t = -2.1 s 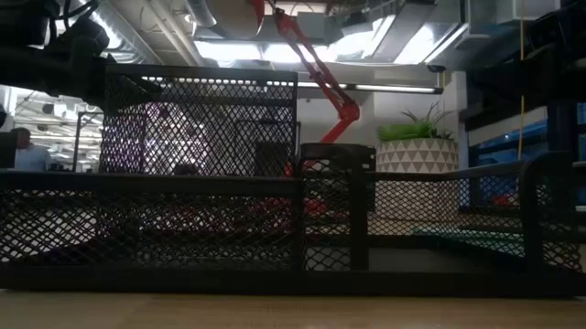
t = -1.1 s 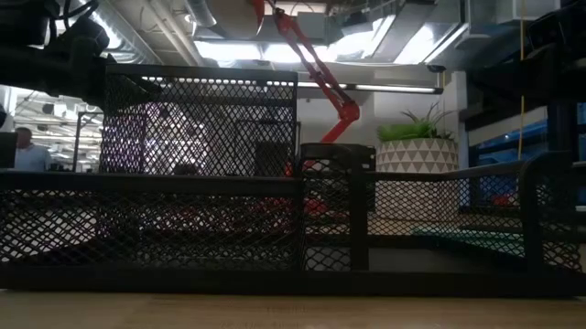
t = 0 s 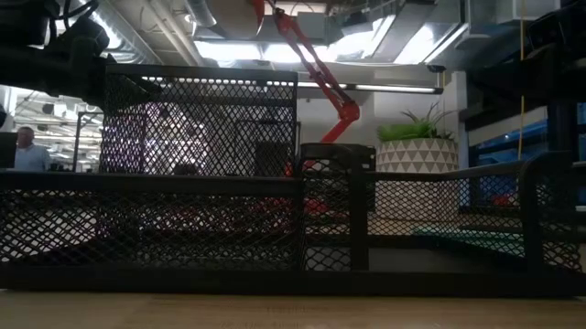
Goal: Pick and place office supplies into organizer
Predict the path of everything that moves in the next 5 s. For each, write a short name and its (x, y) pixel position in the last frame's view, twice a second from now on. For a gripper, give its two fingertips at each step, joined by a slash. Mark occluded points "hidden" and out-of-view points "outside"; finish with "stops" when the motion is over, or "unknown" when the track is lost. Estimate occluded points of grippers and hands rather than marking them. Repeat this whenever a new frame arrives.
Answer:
robot's left gripper: (162, 97)/(162, 92) (162, 97)/(162, 92) (162, 97)/(162, 92) (162, 97)/(162, 92) (162, 96)/(161, 94) (163, 91)/(162, 88) (174, 76)/(169, 70) (211, 76)/(203, 68) (239, 116)/(236, 118) (254, 152)/(249, 161) (259, 169)/(254, 181)

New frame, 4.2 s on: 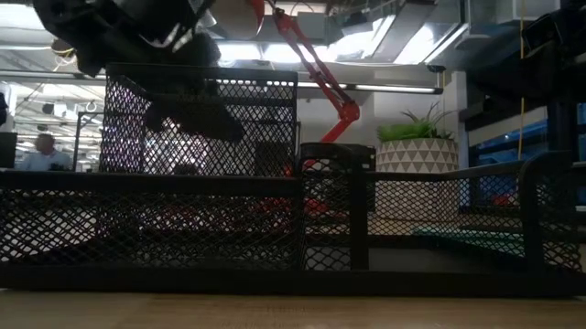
black binder clip: hidden hidden hidden hidden hidden hidden hidden (259, 163) (246, 88) (214, 22) (185, 4)
robot's left gripper: (246, 136)/(241, 142) (255, 163)/(249, 173) (259, 170)/(254, 179) (256, 175)/(255, 174) (249, 193)/(252, 187) (250, 219)/(254, 213) (258, 207)/(259, 206) (260, 200)/(260, 199) (260, 60)/(260, 60) outside outside

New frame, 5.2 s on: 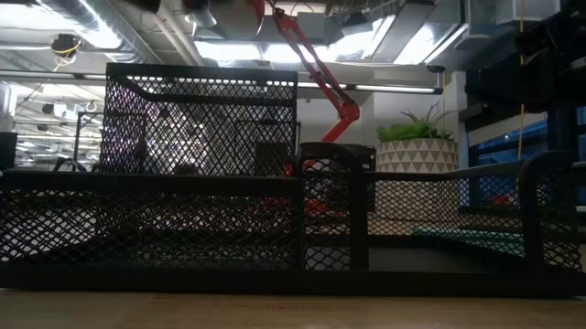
black binder clip: (176, 0) (197, 133) (149, 226) (149, 229) stops
robot's left gripper: outside (215, 96)/(214, 96) (178, 177)/(178, 177) (179, 179)/(174, 179) (194, 149)/(184, 147) outside (57, 118)/(46, 113) outside outside stops
robot's right gripper: (473, 85)/(465, 90) (468, 105)/(461, 109) (468, 110)/(461, 114) stops

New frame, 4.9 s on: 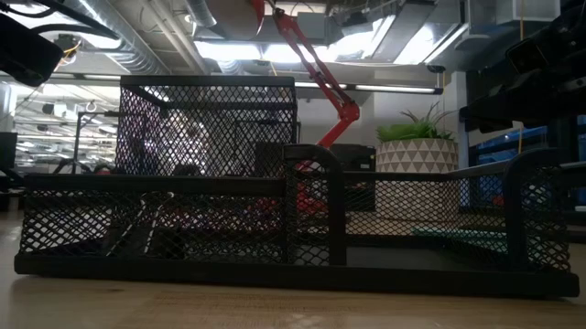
black binder clip: hidden hidden hidden hidden hidden hidden hidden (106, 7) (111, 40) (120, 93) (129, 138)
robot's left gripper: outside outside outside outside outside outside outside (44, 22)/(43, 21) (84, 109)/(83, 108) (83, 167)/(82, 167) (105, 179)/(105, 178)

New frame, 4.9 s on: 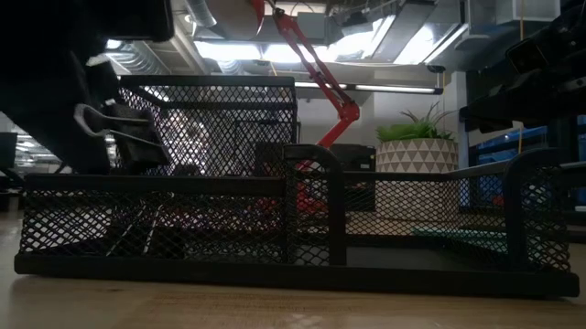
black mesh desk organizer: (287, 204) (287, 204) (287, 204) (286, 204) (281, 204) (272, 204) (280, 205) (280, 205) (288, 205) (301, 205) (302, 205)
black binder clip: (148, 233) (148, 233) (148, 233) (148, 233) (153, 233) (163, 234) (168, 235) (168, 235) (174, 235) (185, 234) (186, 234)
black binder clip: (127, 136) (136, 143) (145, 150) (144, 153) (135, 179) (120, 222) (109, 238) (109, 238) (115, 238) (125, 238) (126, 238)
robot's left gripper: (101, 174)/(100, 174) (110, 182)/(110, 182) (110, 183)/(110, 182) (110, 183)/(109, 182) (112, 185)/(106, 180) (75, 181)/(64, 171) (68, 178)/(60, 170) (65, 178)/(57, 170) (83, 178)/(75, 171) (87, 140)/(77, 129) (81, 19)/(70, 3)

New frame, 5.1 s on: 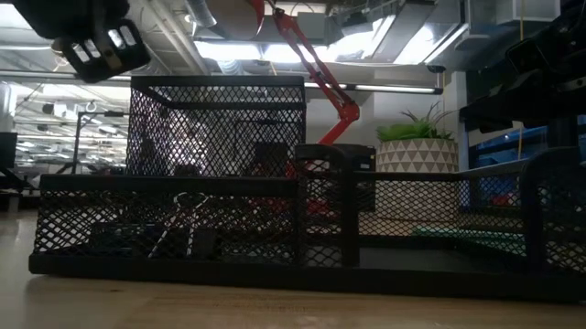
robot's left gripper: (86, 41)/(77, 29) (116, 103)/(113, 100) (119, 101)/(116, 96) (151, 99)/(140, 97) (190, 101)/(174, 106) (184, 134)/(170, 136) (156, 177)/(134, 179) (158, 186)/(134, 188) (148, 215)/(122, 218) (138, 226)/(112, 228) (132, 227)/(107, 230)
robot's right gripper: (468, 111)/(461, 114) (468, 111)/(461, 113) (468, 110)/(461, 113) (467, 111)/(460, 114) (465, 113)/(458, 115) (464, 114)/(458, 115) (457, 118)/(452, 119) stops

